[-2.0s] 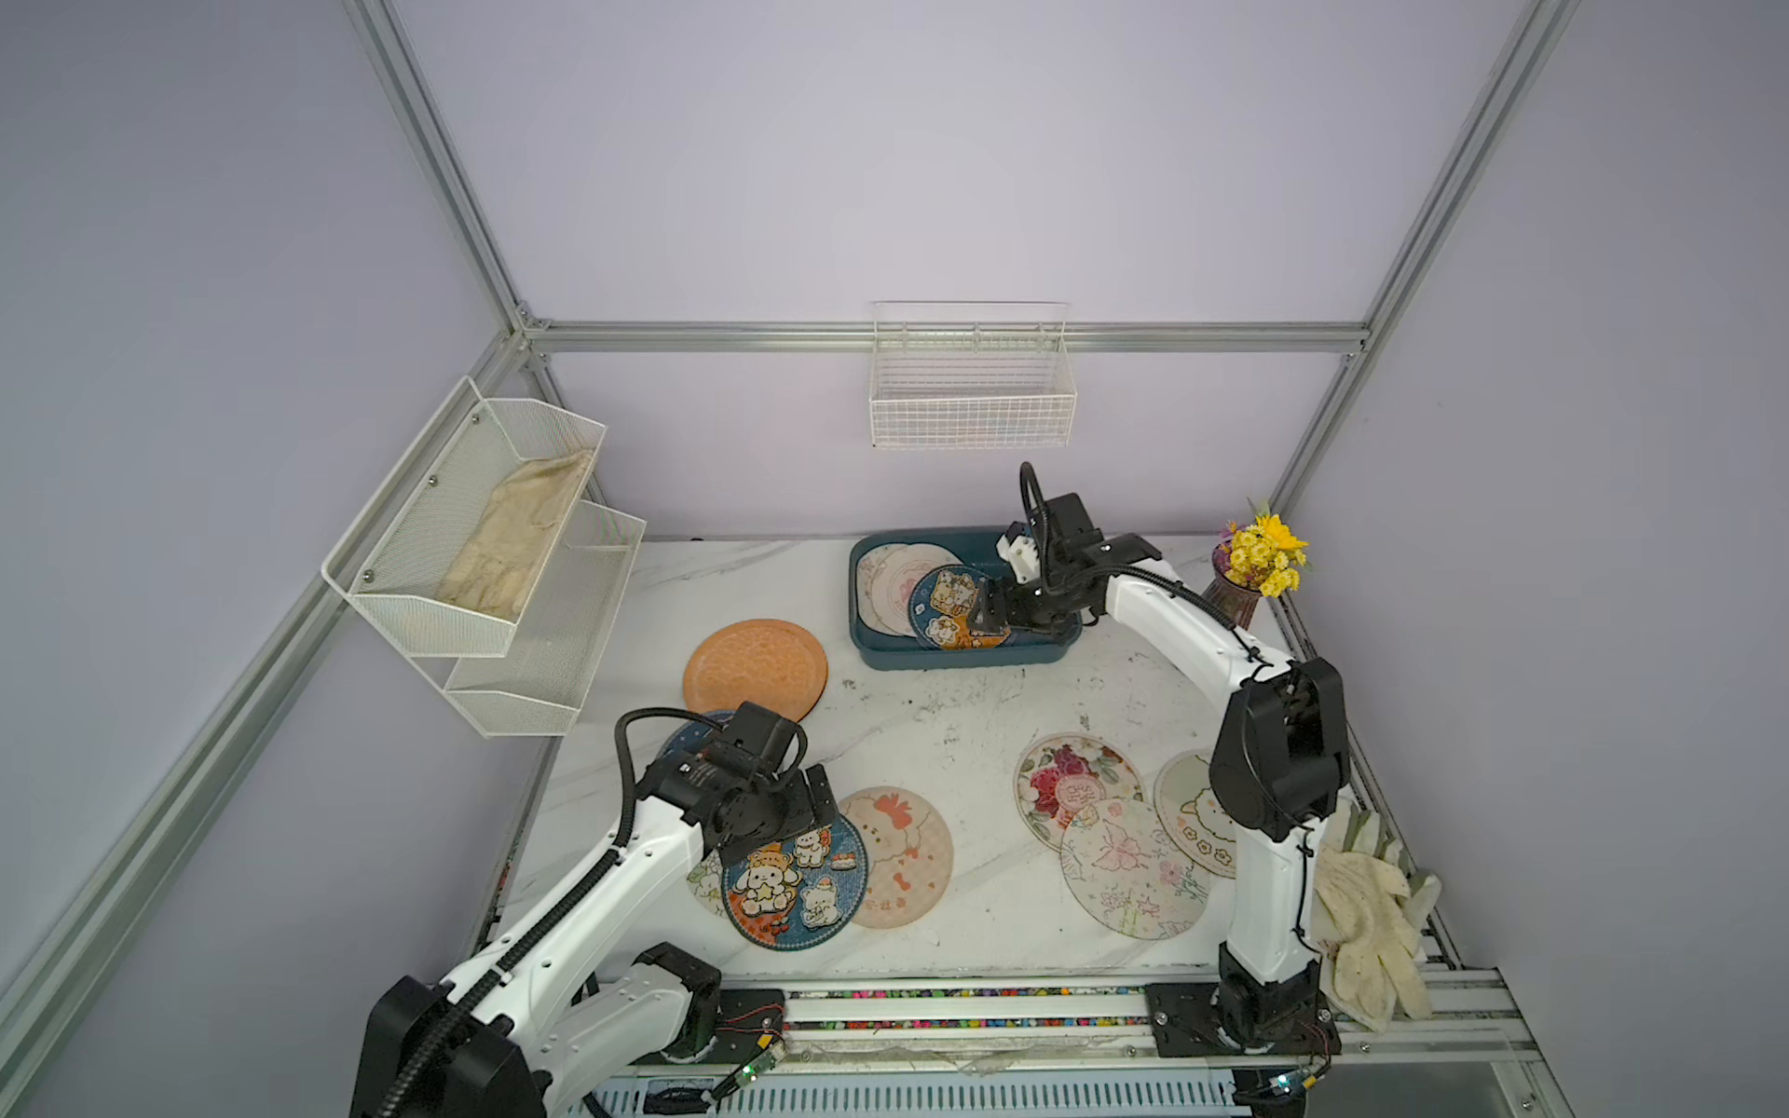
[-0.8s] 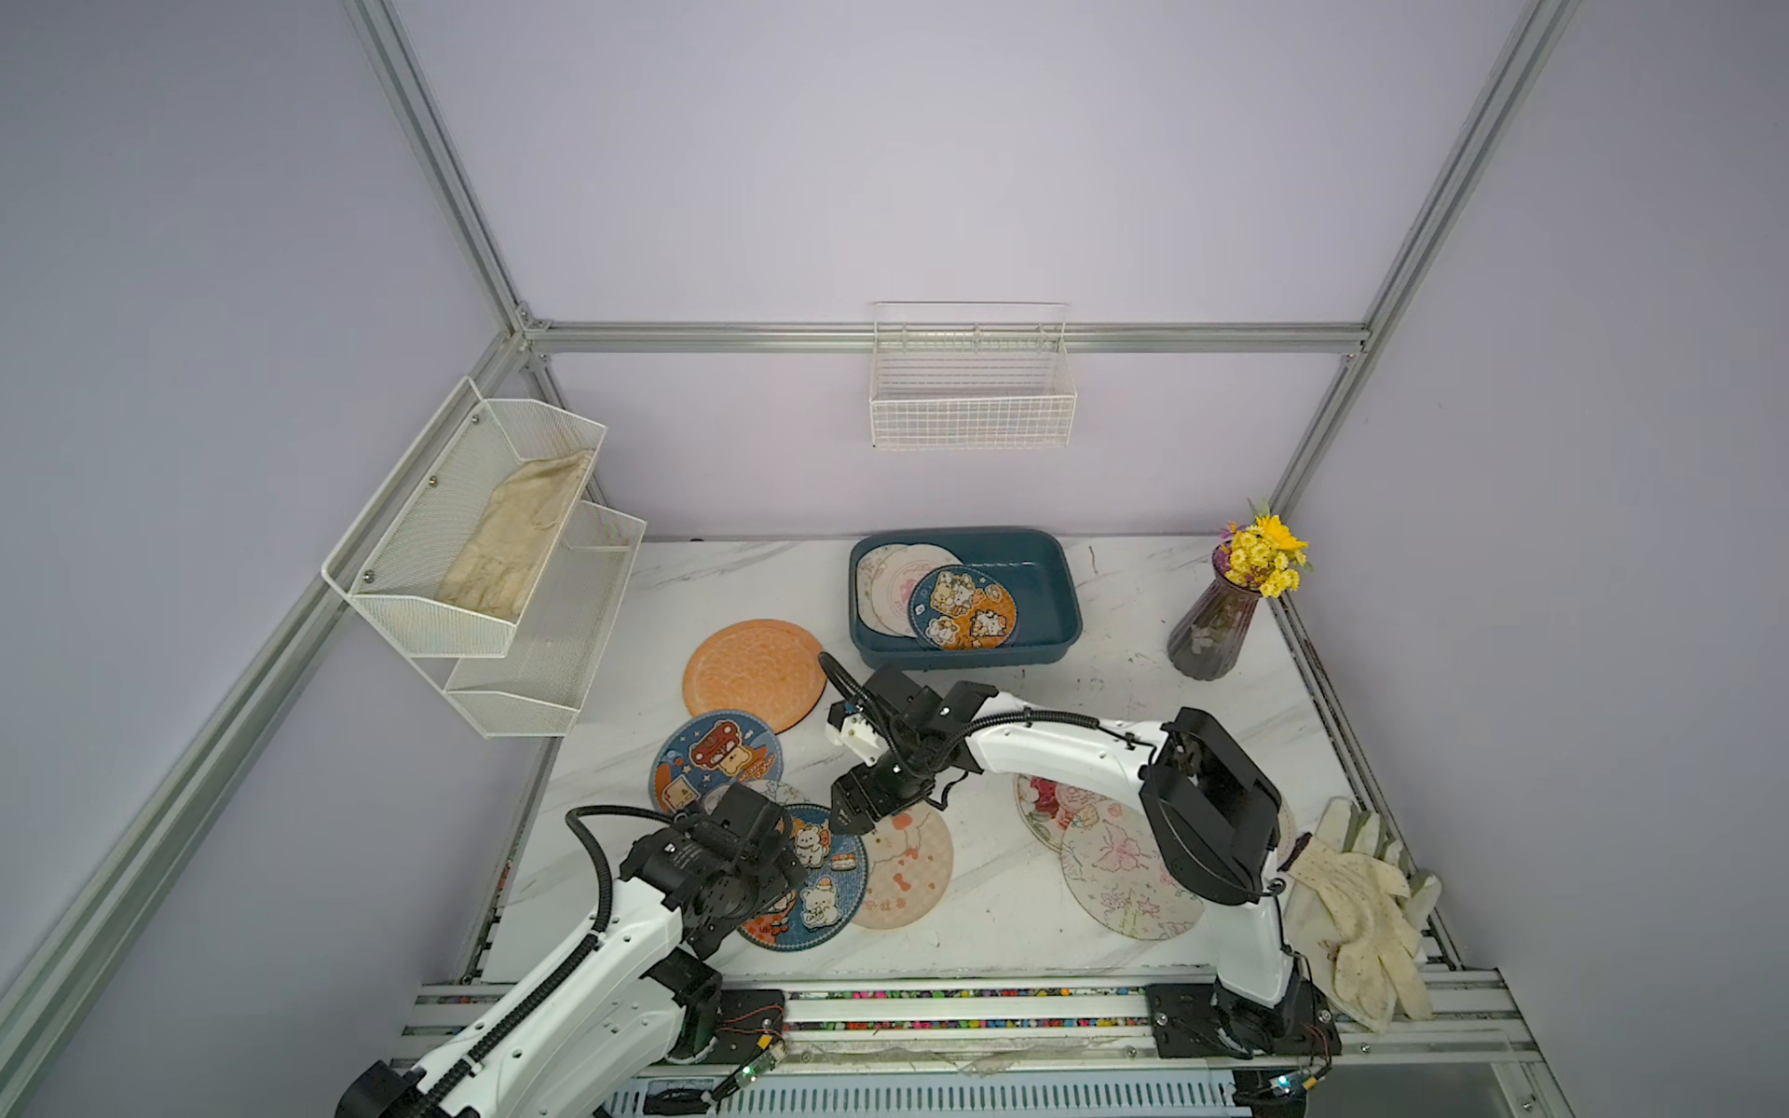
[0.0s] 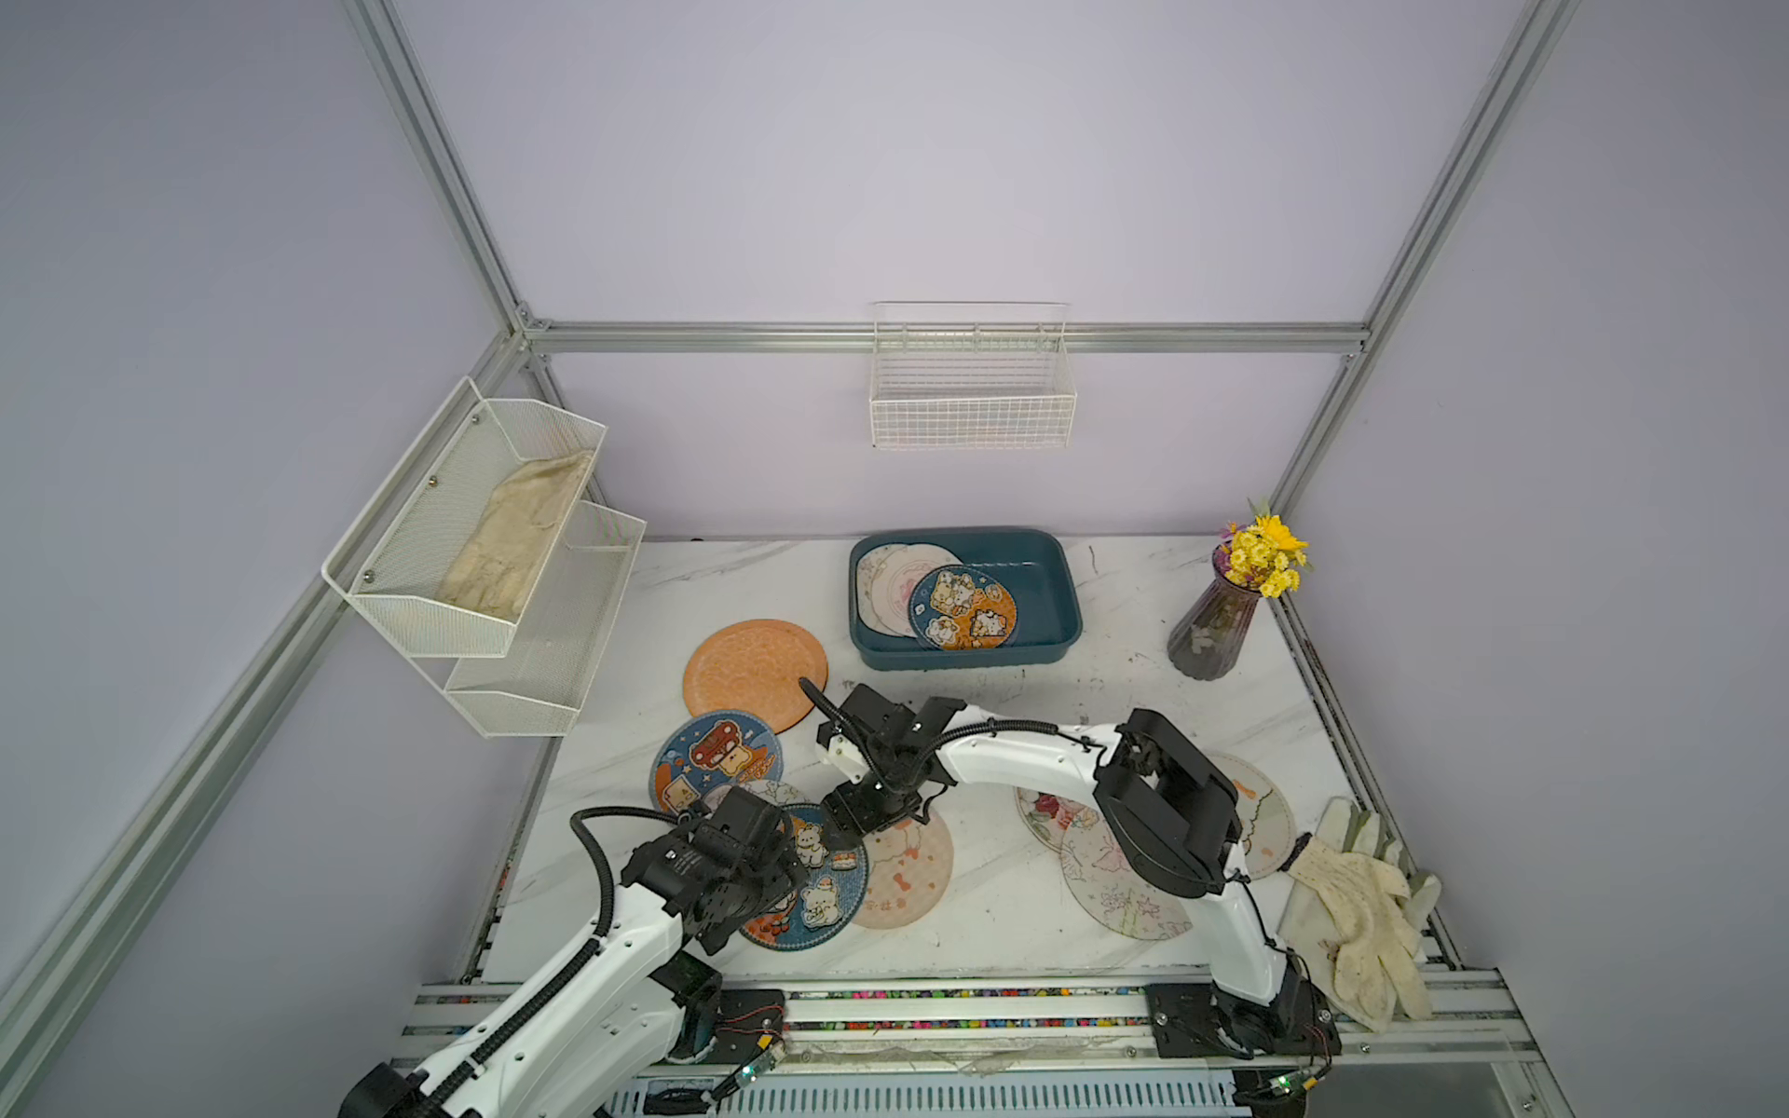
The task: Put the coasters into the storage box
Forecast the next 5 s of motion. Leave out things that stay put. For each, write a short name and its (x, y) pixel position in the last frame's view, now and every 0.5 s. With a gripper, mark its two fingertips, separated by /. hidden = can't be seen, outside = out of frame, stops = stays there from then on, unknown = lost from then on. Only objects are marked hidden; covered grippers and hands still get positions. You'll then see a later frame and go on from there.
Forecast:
blue cartoon animal coaster: (794, 875) (794, 875) (794, 875) (817, 807) (878, 676) (886, 587) (939, 599) (970, 607) stops
robot's left gripper: (733, 919)/(793, 872) (734, 920)/(793, 873) (733, 920)/(793, 874) (741, 893)/(807, 850) (757, 855)/(824, 817) (765, 846)/(832, 809) (773, 834)/(839, 800) (778, 833)/(846, 804) (802, 837)/(869, 813) (812, 845)/(881, 828) (812, 859)/(882, 845)
robot's right gripper: (824, 847)/(863, 826) (818, 846)/(847, 830) (829, 848)/(831, 847) (839, 785)/(841, 784) (876, 659)/(878, 659) (902, 573)/(904, 573) (978, 592)/(980, 592) (1005, 595)/(1033, 598) (997, 593)/(1037, 596) (945, 700)/(987, 698) (942, 739)/(985, 736)

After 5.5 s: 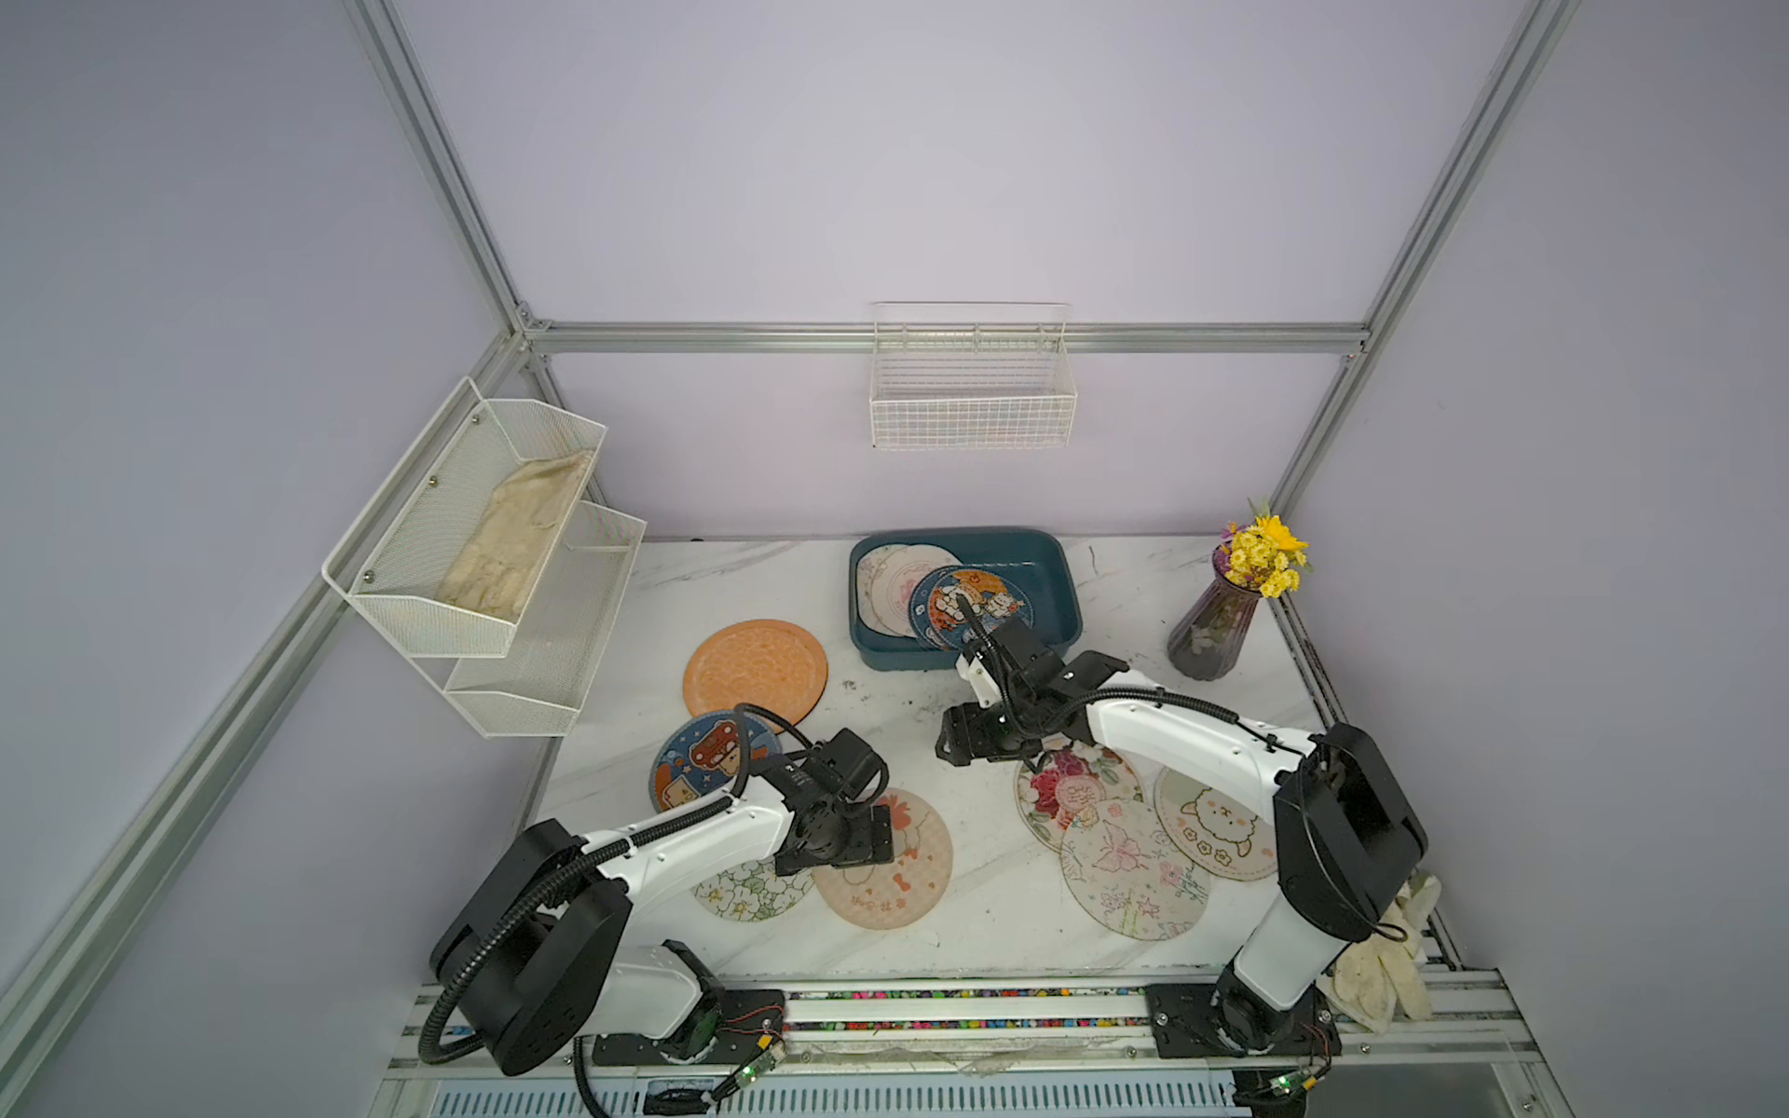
peach patterned coaster: (881, 855) (884, 855) (890, 856) (900, 857) (908, 858) (908, 858) (904, 858) (904, 857) (906, 855) (906, 827) (952, 697)
robot's left gripper: (814, 860)/(885, 851) (817, 860)/(888, 852) (831, 862)/(902, 856) (852, 864)/(920, 858) (844, 865)/(913, 860) (844, 859)/(911, 853) (846, 865)/(907, 860) (848, 865)/(905, 860) (871, 855)/(887, 854) (895, 820)/(897, 820) (947, 699)/(949, 699)
robot's right gripper: (937, 752)/(980, 749) (936, 758)/(979, 754) (937, 768)/(980, 764) (935, 785)/(976, 780) (944, 832)/(980, 825) (946, 834)/(982, 827) (934, 834)/(966, 828) (933, 834)/(954, 830) (929, 834)/(953, 830) (939, 833)/(976, 830) (971, 789)/(1013, 794)

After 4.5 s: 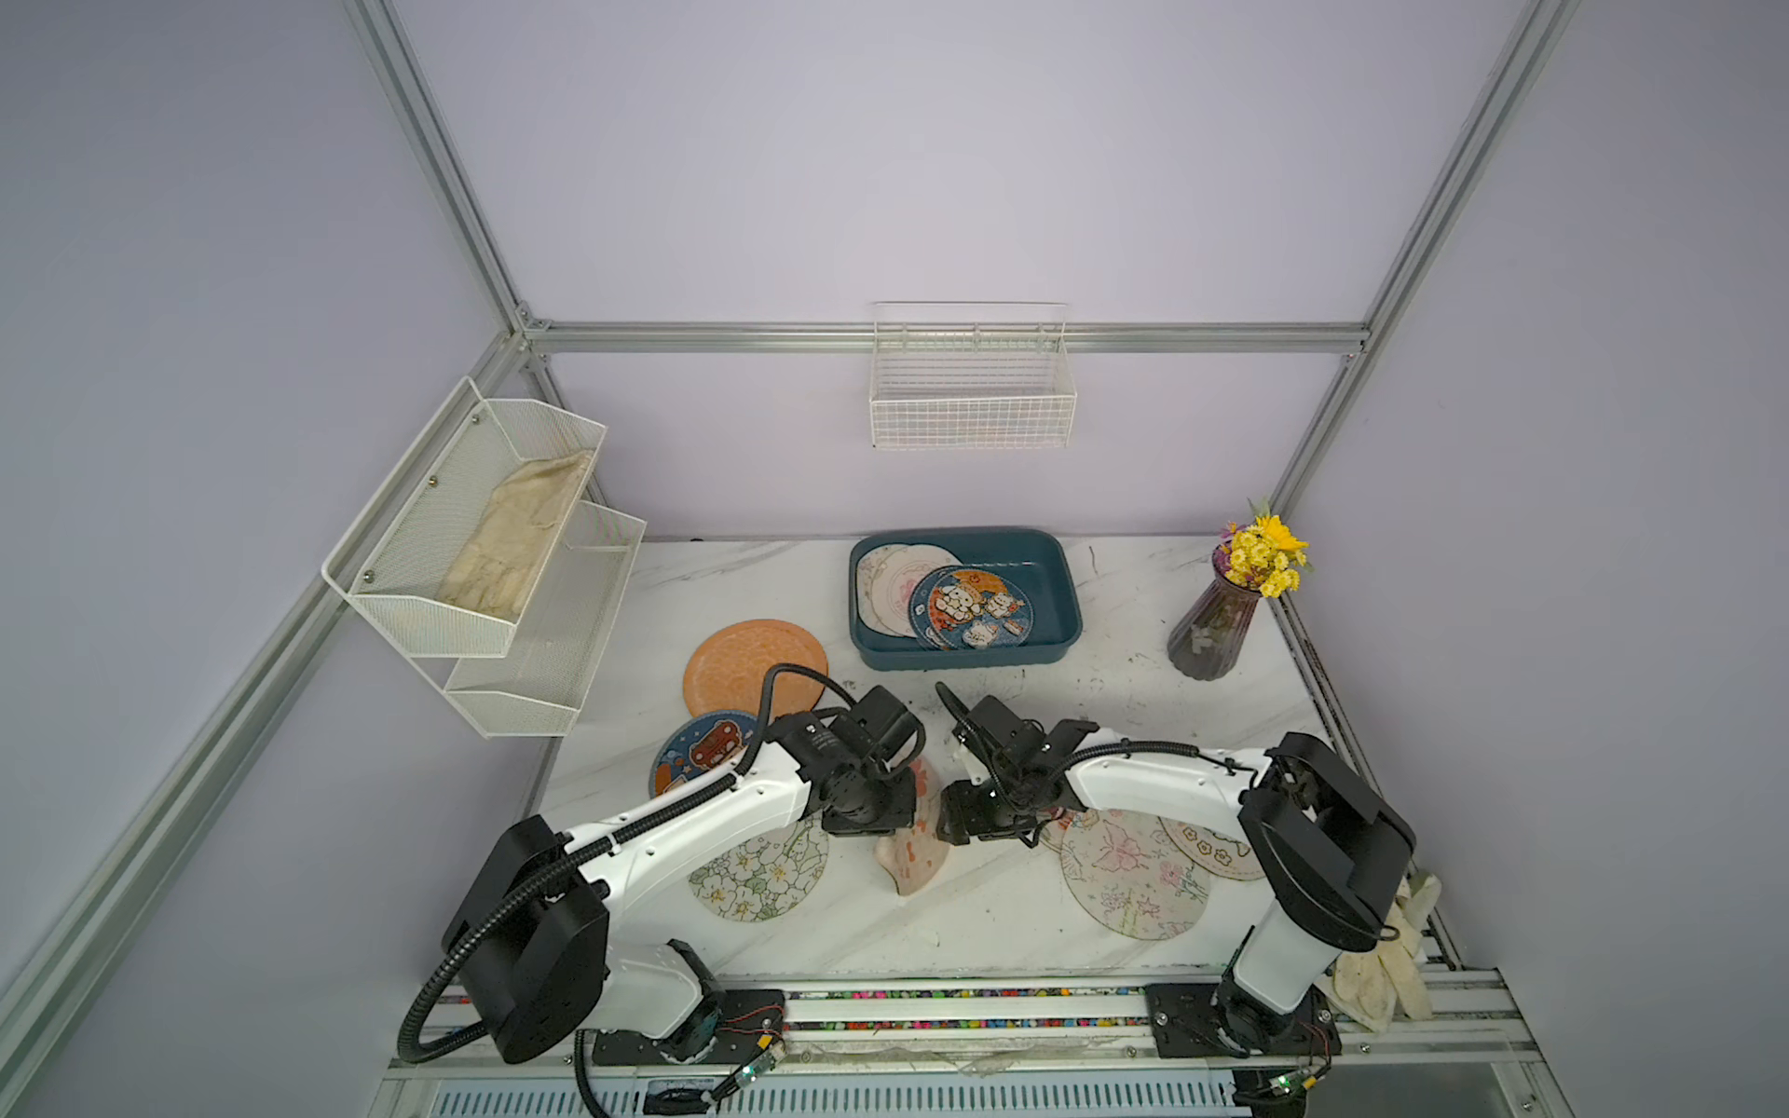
peach patterned coaster: (906, 827) (952, 697) (977, 604) (945, 585) (930, 591) (923, 600) stops
robot's left gripper: (895, 820)/(897, 820) (947, 699)/(949, 699) (980, 595)/(982, 595) (953, 584)/(954, 584) (874, 605)/(933, 600) (867, 600)/(929, 595) (878, 642)/(942, 639) (895, 679)/(958, 676) stops
robot's right gripper: (939, 833)/(976, 830) (971, 789)/(1013, 794) (991, 779)/(1035, 787) (1002, 768)/(1046, 778) (1010, 762)/(1057, 772) (1053, 798)/(1110, 814) (1114, 825)/(1175, 865) (1141, 859)/(1200, 913) (1149, 867)/(1204, 933) (1141, 855)/(1192, 921) (1134, 851)/(1169, 897)

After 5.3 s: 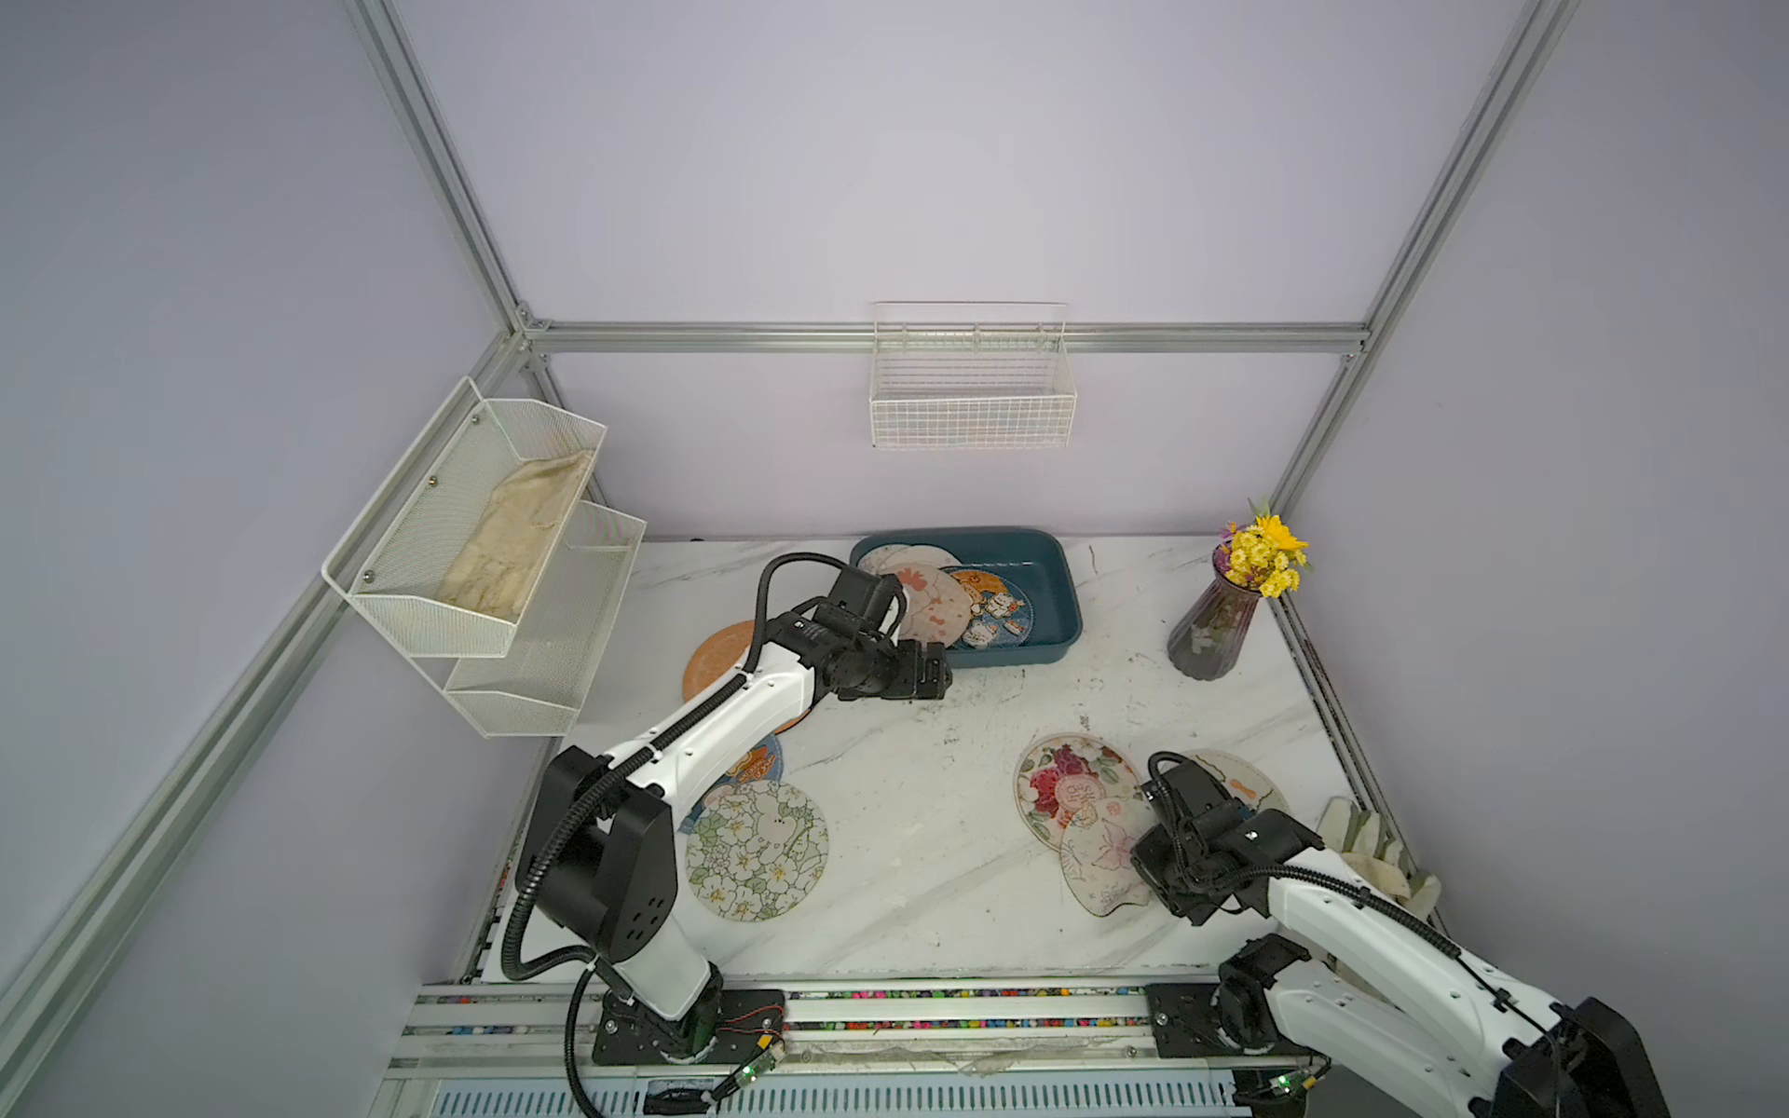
pale pink speckled coaster: (1121, 847) (1113, 825) (1099, 750) (1054, 695) (1002, 648) (950, 601) (969, 609) stops
robot's left gripper: (886, 680)/(950, 678) (880, 696)/(944, 693) (874, 711)/(938, 706) (863, 742)/(927, 732) (848, 751)/(911, 737) (838, 752)/(903, 736) (837, 753)/(902, 735) (837, 753)/(902, 735) (844, 755)/(908, 738) (853, 758)/(916, 743) (853, 766)/(916, 752)
robot's right gripper: (1147, 872)/(1155, 882) (1142, 836)/(1145, 839) (1094, 756)/(1097, 759) (1002, 644)/(1005, 645) (921, 578)/(924, 579) (960, 595)/(962, 596) (985, 599)/(1029, 604) (1013, 607)/(1068, 611) (1074, 712)/(1138, 728) (1087, 756)/(1150, 777) (1082, 752)/(1143, 774)

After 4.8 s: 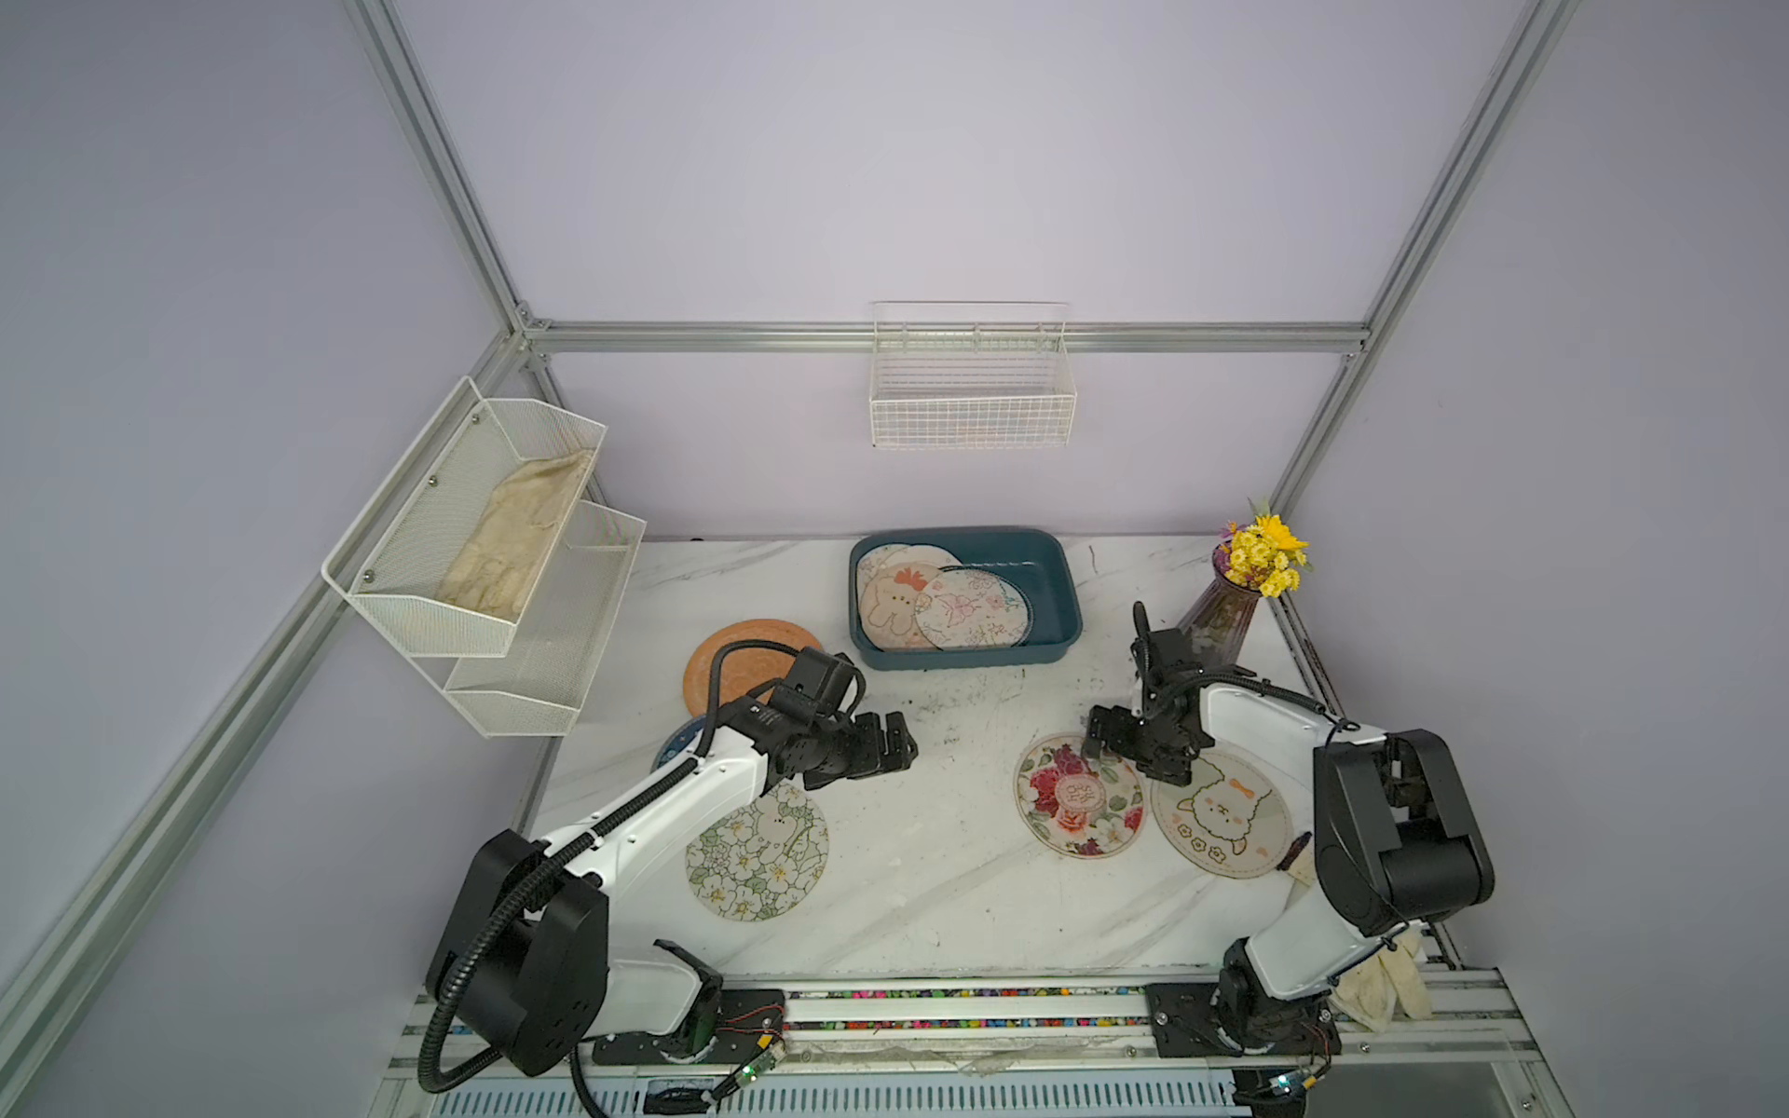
red rose floral coaster: (1079, 794) (1054, 800) (1028, 806) (999, 816) (978, 822) (975, 819) (974, 812) (973, 806) (955, 758) (917, 662) (908, 595)
robot's left gripper: (853, 765)/(916, 751) (853, 770)/(916, 756) (857, 769)/(920, 756) (878, 797)/(942, 790) (891, 824)/(955, 825) (910, 822)/(964, 825) (914, 821)/(963, 823) (912, 817)/(977, 821) (897, 793)/(962, 793) (879, 774)/(945, 770) (863, 775)/(929, 769)
robot's right gripper: (1083, 752)/(1145, 774) (1071, 758)/(1131, 779) (1031, 773)/(1091, 790) (992, 789)/(1051, 804) (992, 807)/(1047, 819) (1009, 816)/(1047, 822) (1008, 812)/(1032, 815) (1016, 814)/(1019, 814) (982, 735)/(984, 736) (925, 624)/(927, 624) (926, 577)/(928, 577)

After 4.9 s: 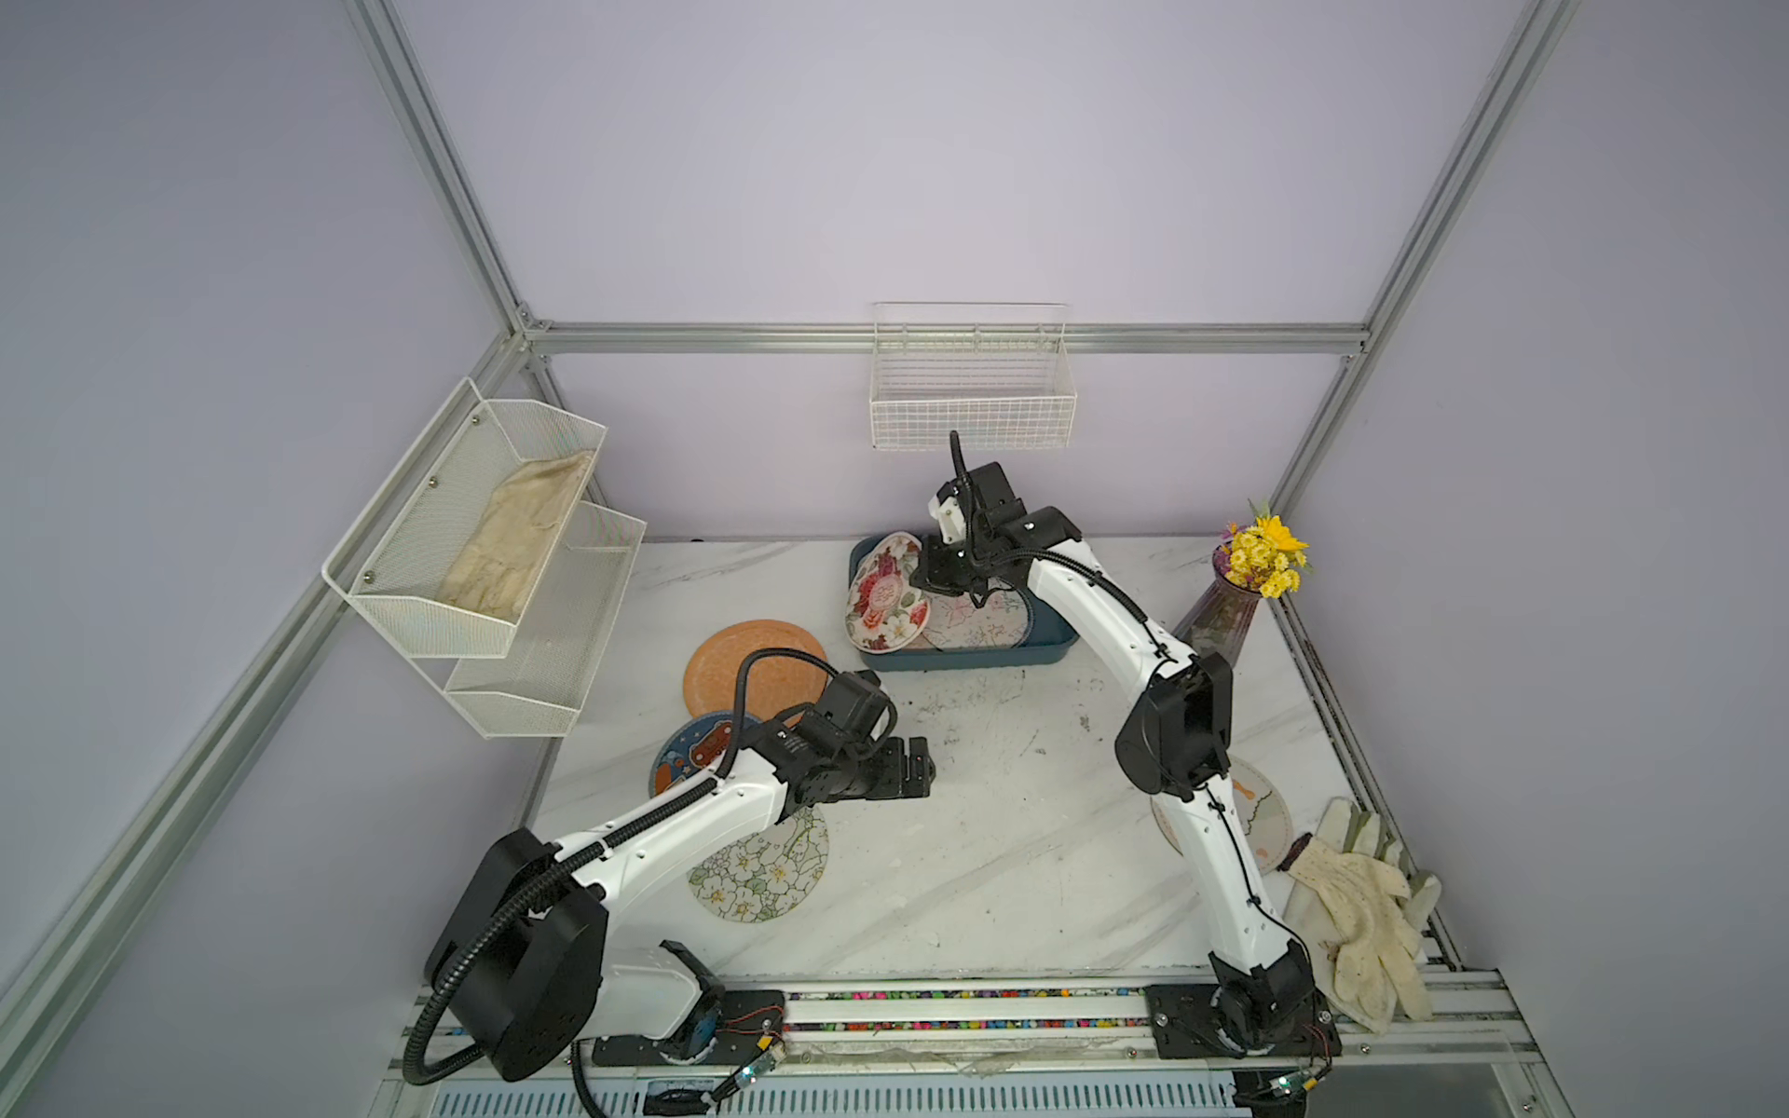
red rose floral coaster: (889, 593) (960, 600) stops
beige cat coaster: (1222, 813) (1222, 813) (1222, 813) (1222, 813) (1222, 813) (1222, 813) (1222, 813) (1222, 813) (1210, 813) (1161, 807) (1113, 805)
robot's right gripper: (911, 579)/(914, 579) (982, 592)/(984, 592) (996, 611)/(1028, 616) (1022, 625)/(1065, 631) (1108, 709)/(1163, 731) (1209, 731)/(1272, 773) (1256, 740)/(1312, 792) (1246, 751)/(1297, 806) (1223, 761)/(1276, 814) (1172, 760)/(1227, 808) (1117, 765)/(1170, 812)

